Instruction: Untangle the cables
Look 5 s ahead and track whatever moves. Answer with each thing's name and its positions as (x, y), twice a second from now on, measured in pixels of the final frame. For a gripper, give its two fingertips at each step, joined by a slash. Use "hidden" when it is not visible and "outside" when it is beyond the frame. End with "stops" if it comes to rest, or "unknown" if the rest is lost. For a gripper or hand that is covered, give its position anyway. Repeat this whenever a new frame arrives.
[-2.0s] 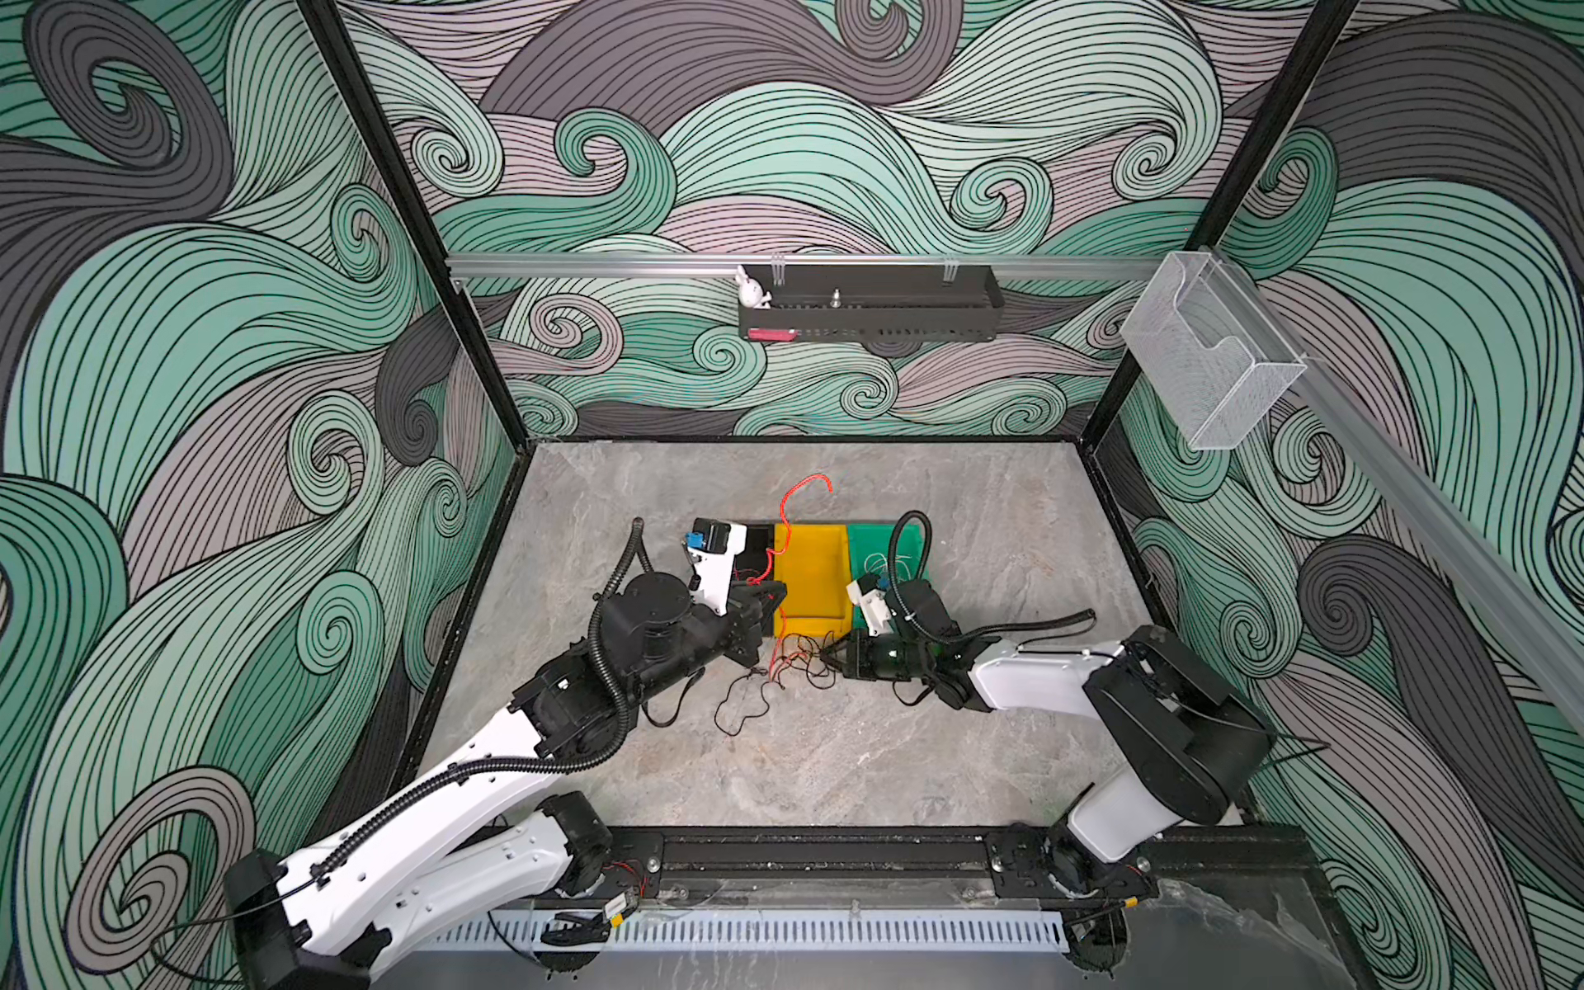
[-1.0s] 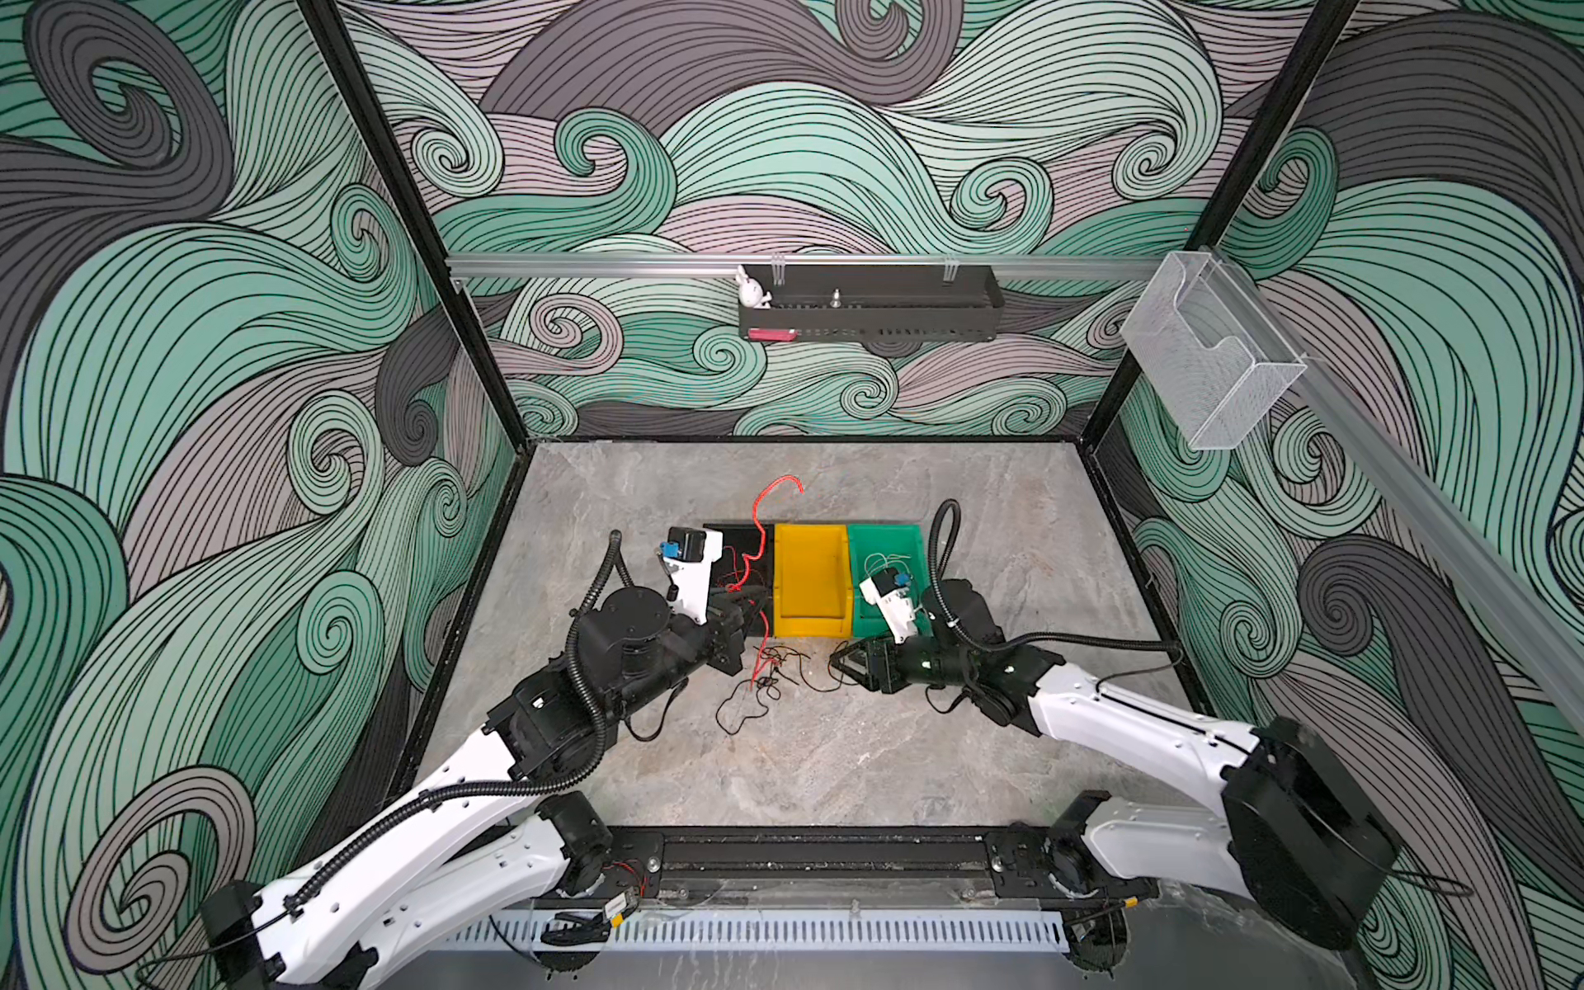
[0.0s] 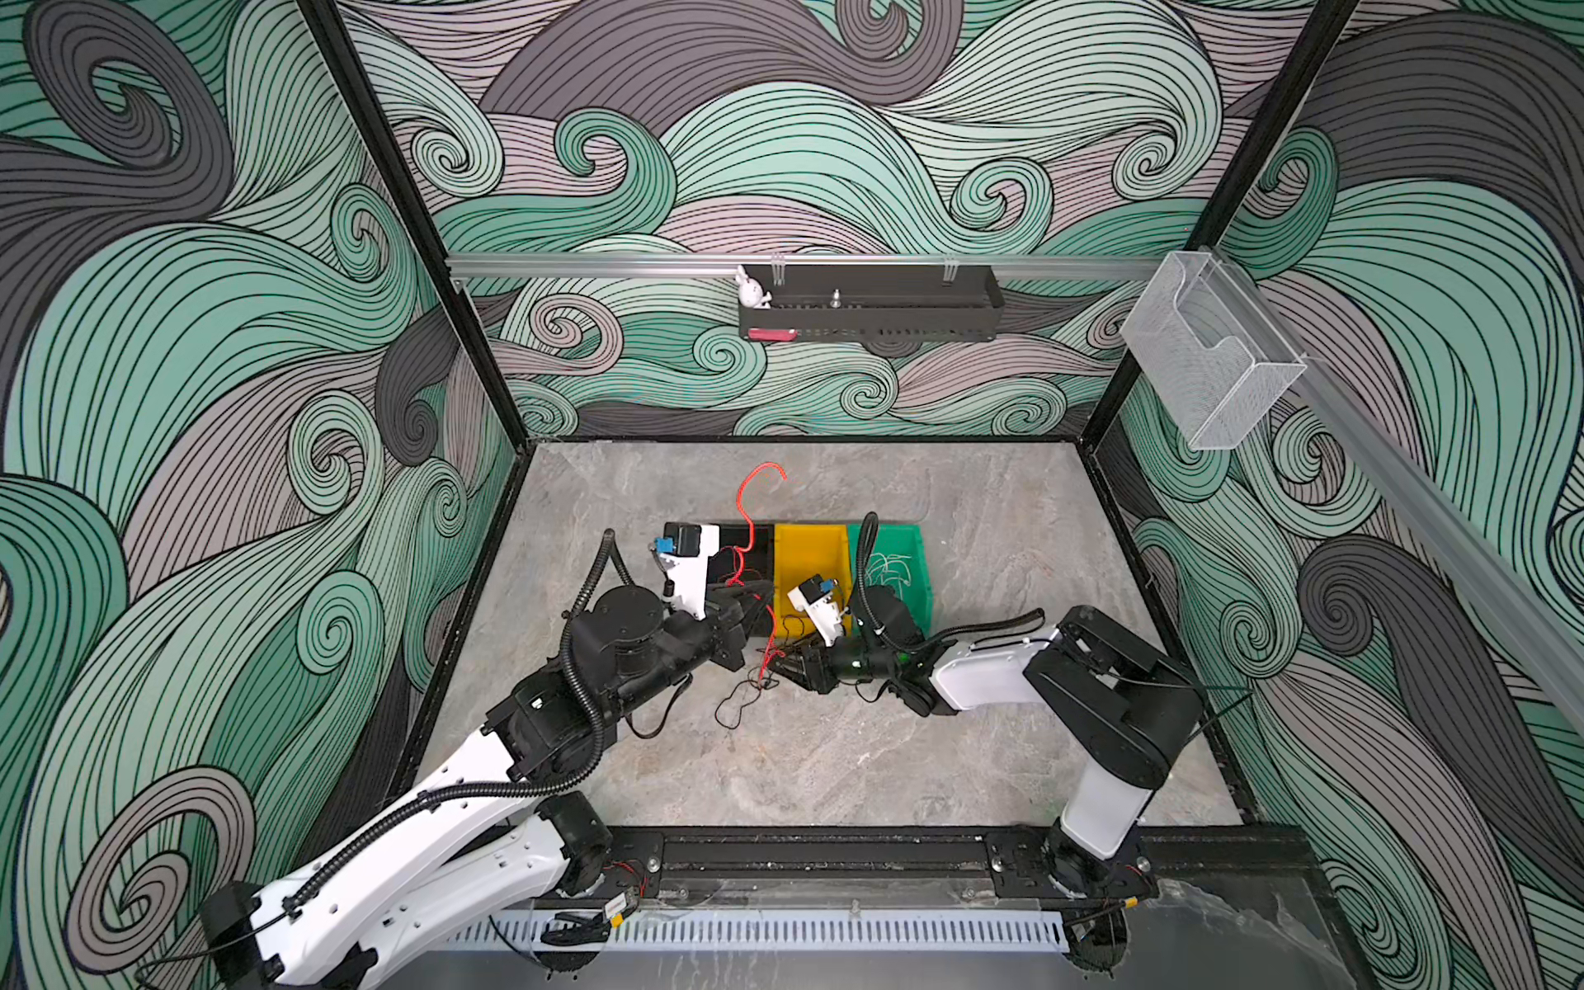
red cable: (755, 564) (728, 557) (707, 552) (707, 546) (706, 539) (703, 535) (695, 532) (685, 528) (701, 520) (724, 510) (744, 508)
black cable: (770, 686) (772, 686) (779, 684) (782, 685) (788, 688) (803, 702) (817, 704) (829, 703) stops
robot's left gripper: (771, 586)/(771, 586) (749, 575)/(750, 575) (726, 565)/(727, 565) (729, 558)/(730, 558) (733, 554)/(734, 554) (734, 550)/(735, 551) (714, 547)/(714, 547) (686, 541)/(686, 541) (691, 527)/(692, 527) (723, 518)/(724, 518) (738, 515)/(739, 514)
robot's right gripper: (769, 663)/(776, 657) (784, 667)/(784, 667) (810, 661)/(813, 660) (792, 665)/(815, 643) (747, 682)/(771, 657) (725, 668)/(729, 663) (768, 680)/(768, 680) (816, 695)/(816, 695) (820, 681)/(830, 677) (848, 673)/(861, 666) (859, 669)/(873, 662)

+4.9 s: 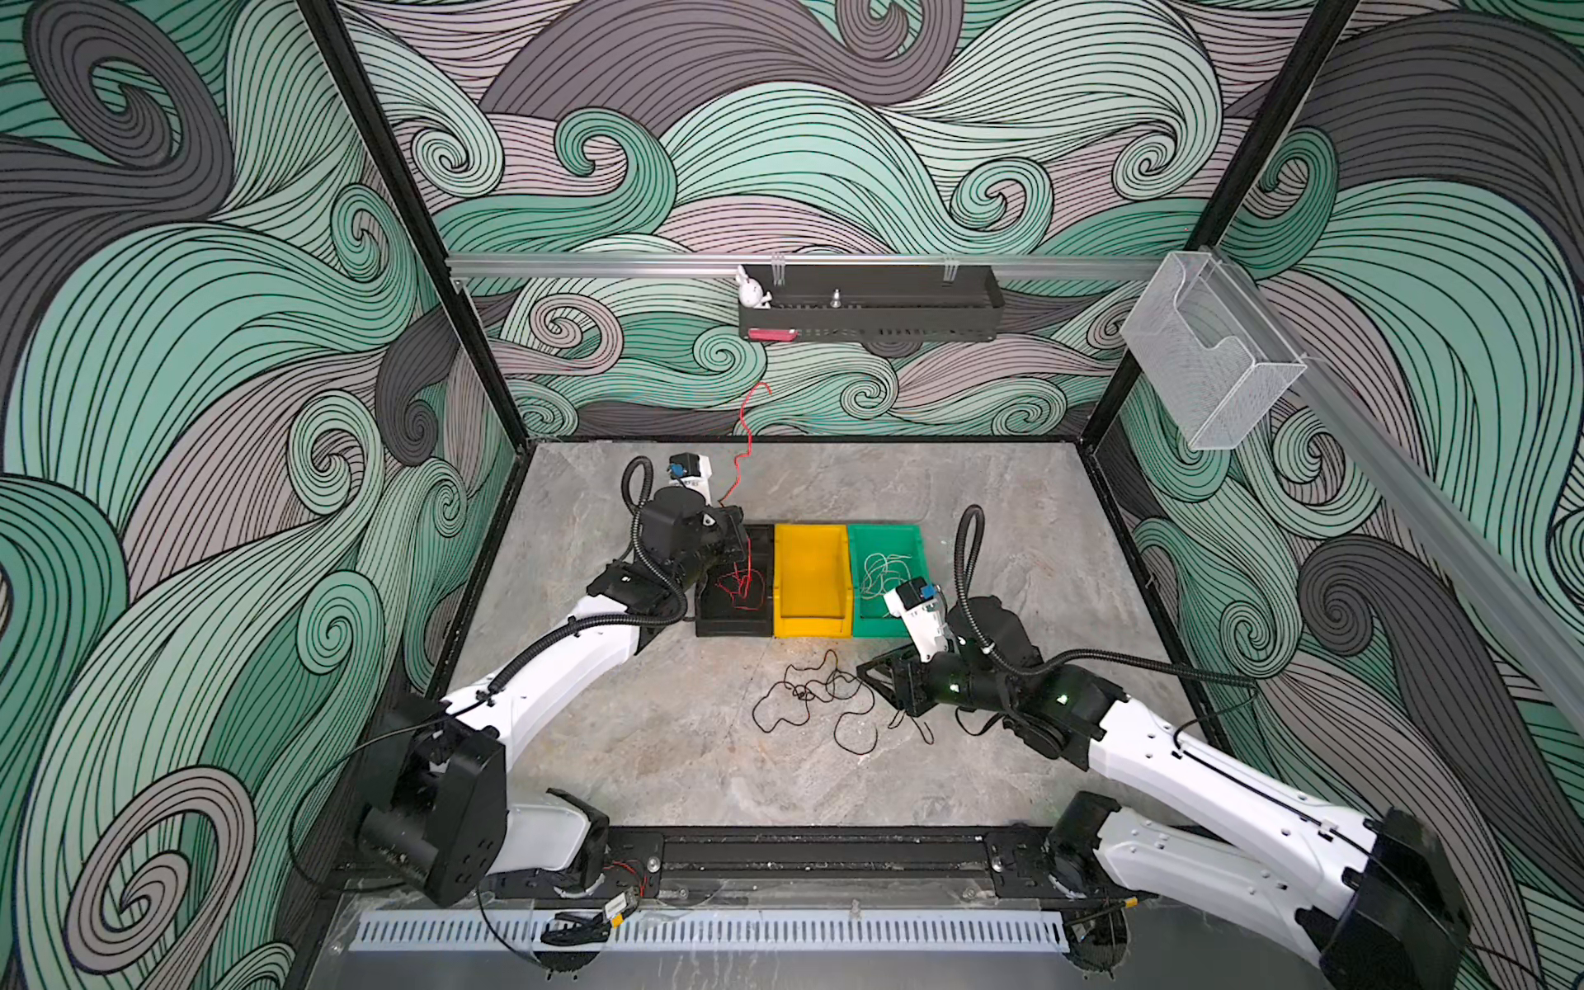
red cable: (743, 502) (747, 530) (747, 542) (747, 550) (744, 565) (740, 573) (736, 577) (731, 575) stops
robot's left gripper: (737, 511)/(738, 511) (739, 530)/(740, 530) (738, 545)/(738, 545) (743, 551)/(744, 551) (737, 557)/(738, 557) (739, 556)/(740, 555) (729, 563)/(749, 559) (706, 559)/(728, 554) (688, 578)/(707, 571) stops
robot's right gripper: (858, 671)/(872, 664) (837, 589)/(855, 581) (779, 470)/(807, 472) (759, 440)/(766, 444) (742, 482)/(742, 482) (748, 508)/(748, 508) (756, 520)/(756, 520) (734, 541)/(734, 540) (732, 555)/(732, 555) (731, 570)/(733, 569) (730, 554)/(745, 550)

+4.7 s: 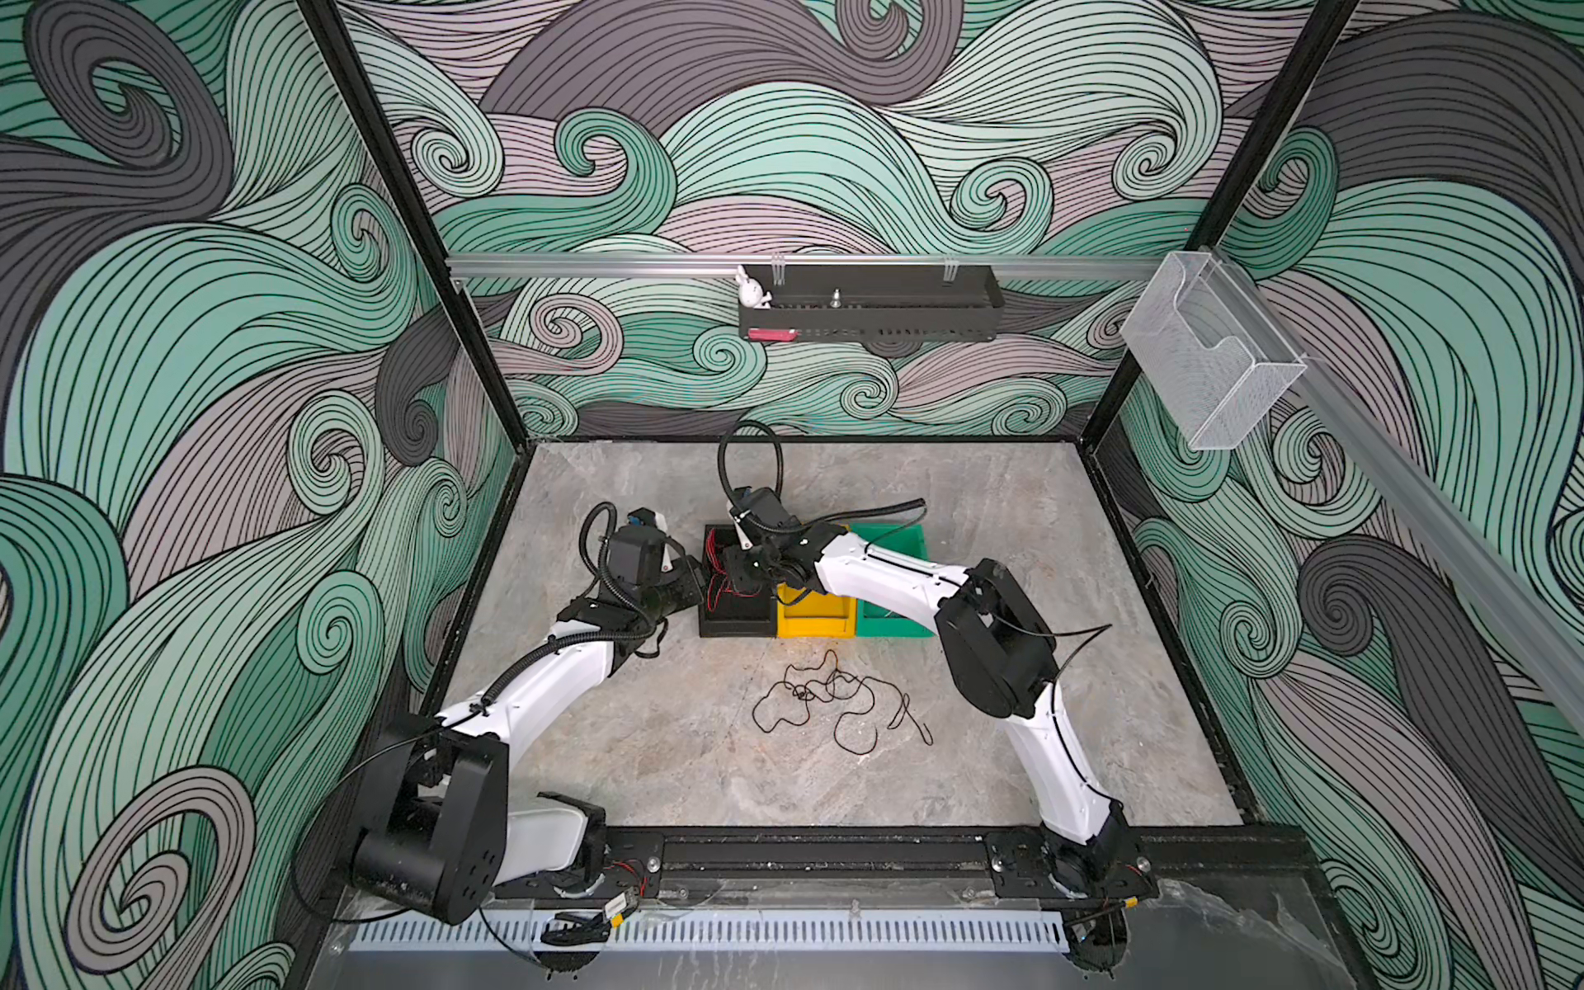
red cable: (723, 574) (724, 575) (725, 577) (730, 582) (735, 579) (735, 582) (735, 582) (735, 582) (743, 587) stops
robot's left gripper: (687, 577)/(706, 570) (687, 576)/(706, 569) (698, 567)/(716, 559) (717, 556)/(730, 548) (727, 544)/(727, 544) (723, 548)/(724, 548) (724, 550)/(724, 549) (724, 548)/(725, 548) (738, 554)/(739, 554) (743, 566)/(743, 566) (741, 564)/(757, 564)
robot's right gripper: (730, 566)/(741, 563) (731, 558)/(750, 553) (741, 562)/(766, 555) (747, 565)/(769, 560) (755, 560)/(784, 555) (777, 548)/(802, 547) (761, 573)/(777, 573) (766, 572)/(781, 572) (797, 576)/(813, 576) (820, 565)/(836, 566) (819, 566)/(835, 568)

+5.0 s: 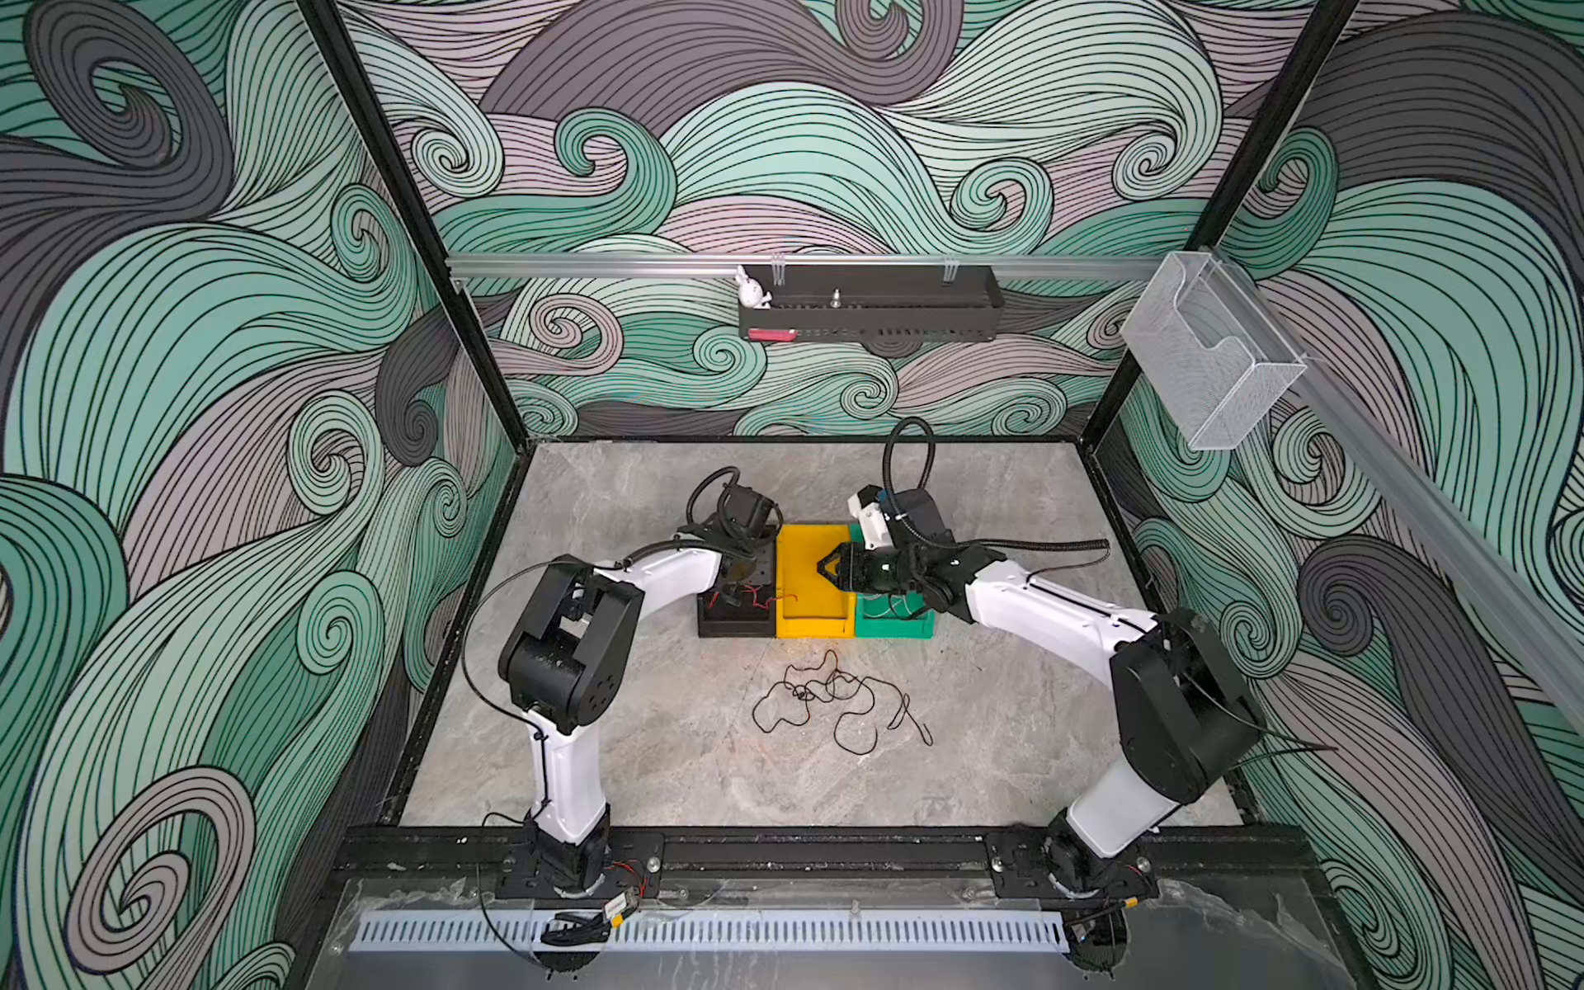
robot's left gripper: (741, 564)/(757, 564) (735, 543)/(761, 543) (723, 535)/(751, 535) (706, 567)/(734, 566) (695, 583)/(723, 580) (689, 593)/(716, 590) (685, 593)/(711, 589) stops
robot's right gripper: (819, 566)/(835, 568) (813, 569)/(834, 572) (777, 604)/(799, 605) (793, 661)/(816, 653) (786, 687)/(804, 668) (792, 685)/(802, 671) (796, 676)/(801, 669) (796, 660)/(797, 660) (760, 595)/(760, 594) (745, 578)/(746, 577) (735, 573)/(736, 573)

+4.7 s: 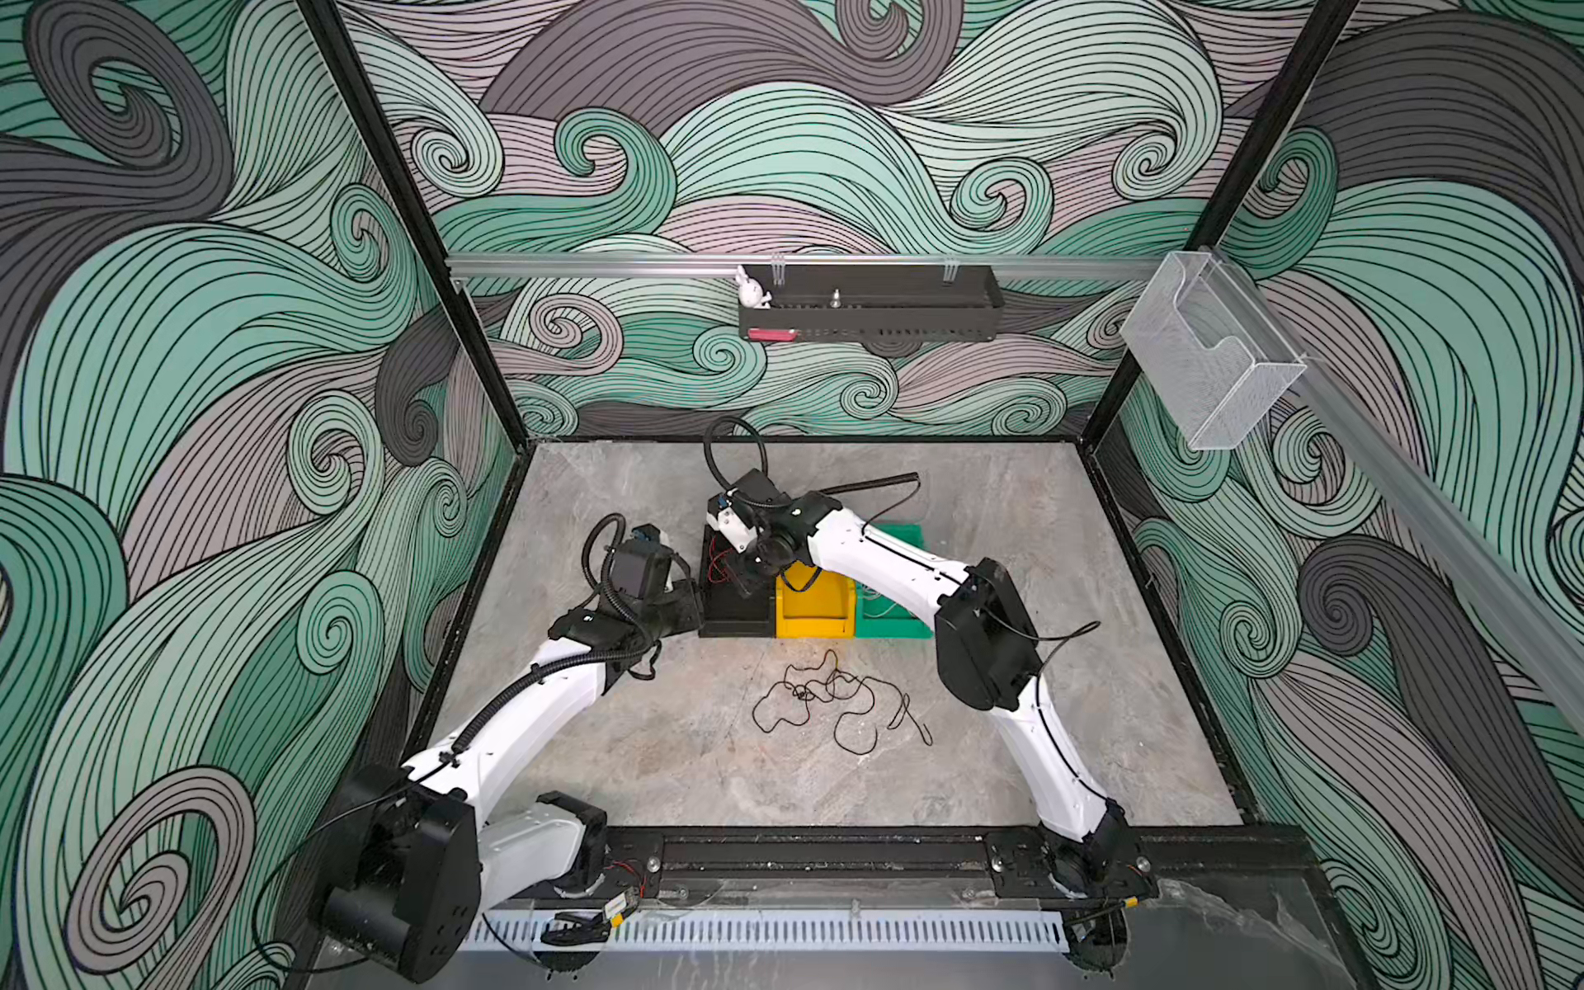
robot's left gripper: (678, 602)/(702, 596) (675, 602)/(698, 595) (673, 607)/(697, 601) (673, 606)/(696, 599) (691, 615)/(714, 609) (713, 631)/(737, 626) (711, 604)/(735, 600) (736, 564)/(746, 562) (736, 564)/(738, 563) stops
robot's right gripper: (740, 576)/(741, 575) (733, 572)/(734, 572) (735, 582)/(742, 578) (739, 558)/(754, 549) (784, 599)/(803, 588) (790, 623)/(809, 614) (768, 620)/(781, 615) (767, 606)/(768, 606) (766, 616)/(778, 609) (774, 620)/(789, 610) (785, 612)/(802, 599)

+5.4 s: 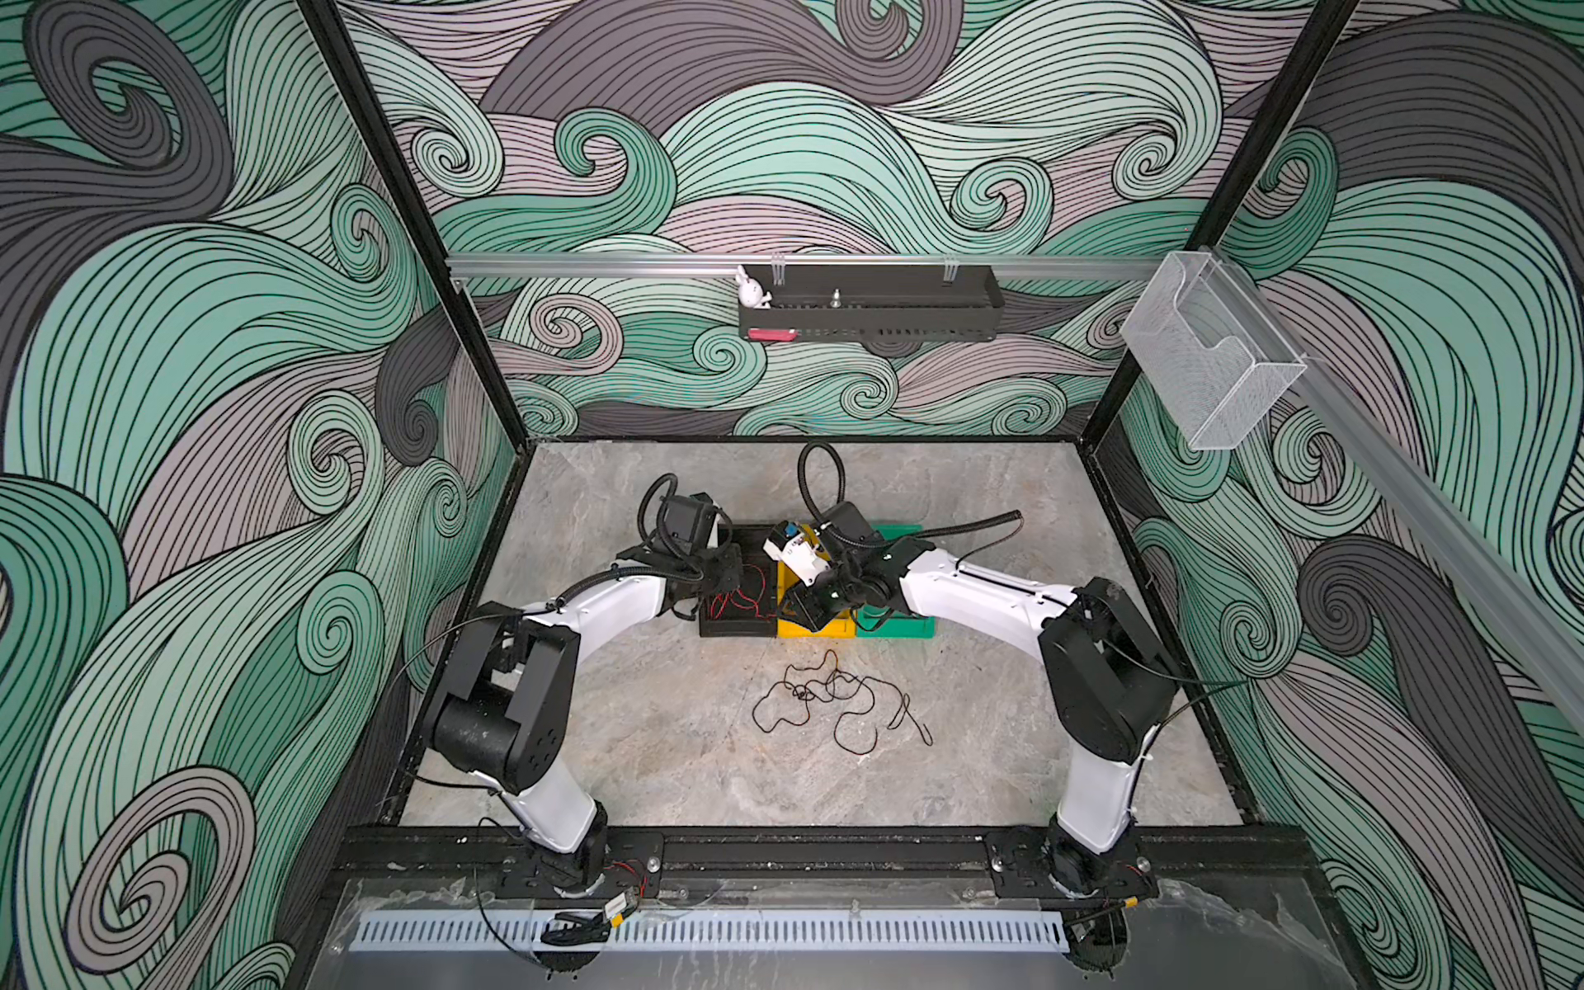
robot's right gripper: (779, 613)/(786, 607) (776, 612)/(791, 599) (778, 615)/(789, 604) (780, 610)/(780, 610) (755, 584)/(756, 584) (751, 573)/(751, 573) (745, 565)/(745, 565) (747, 561)/(748, 561) (757, 554)/(764, 552) (765, 557)/(780, 552) (778, 561)/(794, 556)

